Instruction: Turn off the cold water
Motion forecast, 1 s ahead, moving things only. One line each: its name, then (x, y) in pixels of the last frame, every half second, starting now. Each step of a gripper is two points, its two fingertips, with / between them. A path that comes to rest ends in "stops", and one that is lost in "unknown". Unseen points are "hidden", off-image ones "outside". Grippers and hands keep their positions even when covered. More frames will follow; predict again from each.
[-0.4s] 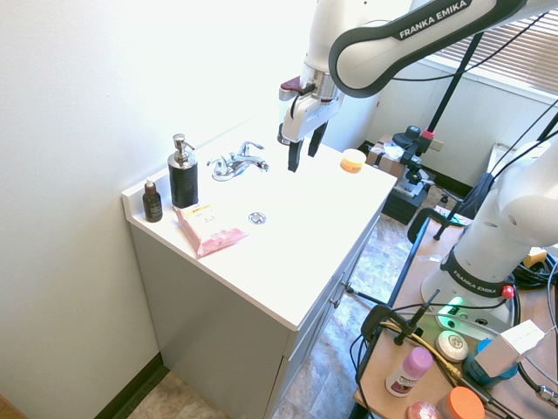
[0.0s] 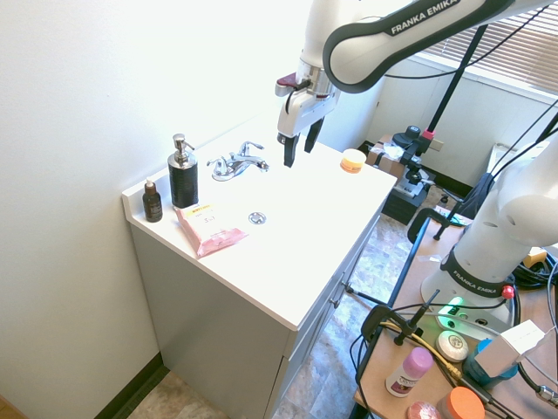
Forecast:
robot gripper: (289, 166)/(308, 152) (265, 143)/(287, 131) (256, 157)/(279, 143)

